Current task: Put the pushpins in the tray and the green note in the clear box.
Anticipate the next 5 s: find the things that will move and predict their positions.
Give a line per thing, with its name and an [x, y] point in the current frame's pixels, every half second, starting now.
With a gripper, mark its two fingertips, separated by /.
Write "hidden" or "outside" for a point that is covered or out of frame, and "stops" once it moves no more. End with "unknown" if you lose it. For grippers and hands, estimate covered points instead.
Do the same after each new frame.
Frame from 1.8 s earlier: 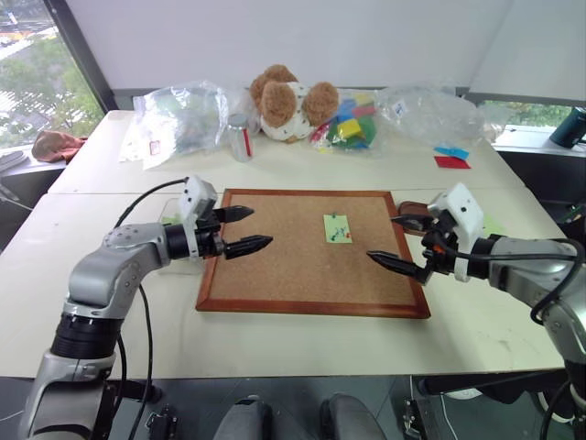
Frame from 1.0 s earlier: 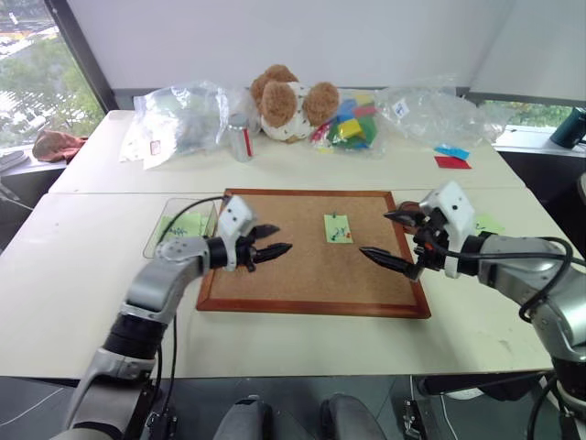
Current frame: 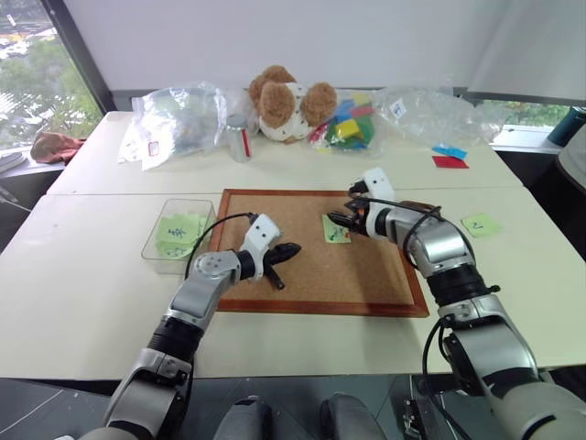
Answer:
green pushpin: hidden [333, 215] [337, 199] [388, 193] [421, 203] [422, 215] hidden [422, 215] [422, 215] hidden hidden
right gripper: [344, 204]/[327, 214] [334, 209]/[326, 214] [334, 195]/[332, 197] [386, 188]/[384, 190] [422, 198]/[410, 200] [427, 209]/[400, 212] [392, 213]/[364, 227] [358, 226]/[339, 241] [344, 232]/[340, 236] [349, 213]/[348, 215] [372, 210]/[365, 213]

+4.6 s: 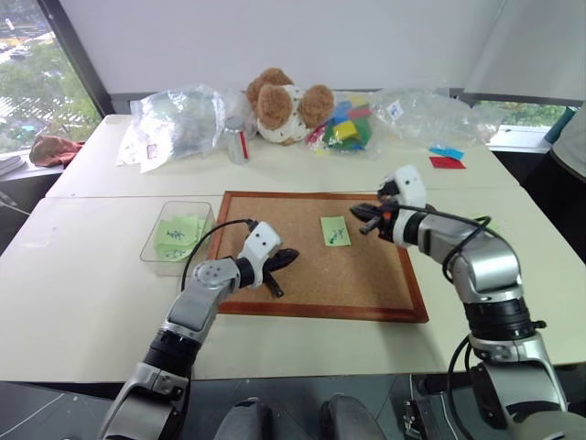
green paper note: [335, 231] [335, 231] [335, 231] [335, 231] [335, 231] [335, 231] [335, 229] [337, 218] [345, 211] [343, 211] [335, 211]
teal pushpin: [332, 238] [332, 238] [332, 238] [332, 238] [332, 238] hidden [333, 236] [333, 227] [341, 221] [341, 223] hidden
left gripper: [298, 251]/[299, 253] [297, 251]/[299, 253] [297, 251]/[299, 254] [297, 251]/[299, 254] [298, 251]/[300, 254] [299, 251]/[301, 254] [298, 251]/[300, 254] [298, 251]/[300, 254] [294, 240]/[309, 250] [317, 204]/[319, 210] [333, 193]/[326, 199]
right gripper: [351, 208]/[350, 210] [377, 211]/[368, 214] [404, 213]/[387, 217] [428, 214]/[399, 220] [376, 215]/[354, 227] [336, 224]/[321, 237] [336, 230]/[324, 240] [331, 223]/[328, 227] [339, 218]/[337, 221] [338, 221]/[337, 224] [329, 221]/[327, 224]

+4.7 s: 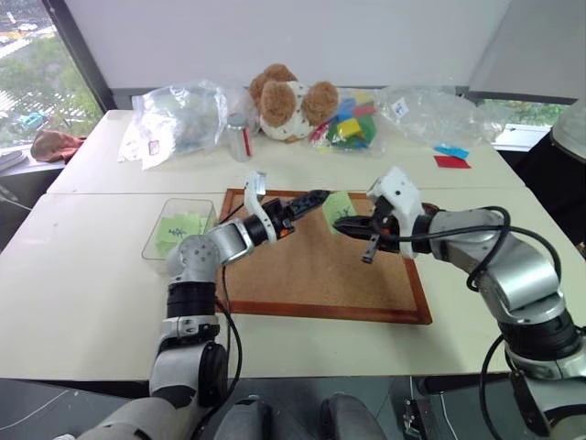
green paper note: [341, 212] [331, 210] [322, 209] [320, 209] [317, 208] [314, 208] [308, 205] [306, 205] [305, 205] [302, 203] [235, 179]
teal pushpin: [337, 225] hidden hidden hidden hidden hidden hidden [425, 213] hidden hidden hidden
left gripper: [331, 192]/[325, 197] [334, 193]/[327, 200] [338, 195]/[330, 203] [332, 199]/[328, 203] [329, 199]/[327, 203] [326, 199]/[324, 202] [320, 197]/[318, 200] [318, 197]/[316, 200] [318, 197]/[316, 199] [315, 194]/[313, 197] [245, 170]/[245, 173]
right gripper: [334, 223]/[332, 225] [325, 220]/[324, 223] [317, 218]/[316, 221] [323, 209]/[322, 212] [329, 196]/[328, 199] [356, 183]/[355, 185] [421, 194]/[419, 197] [427, 206]/[418, 210] [438, 197]/[406, 205] [436, 190]/[403, 199] [361, 189]/[342, 219]

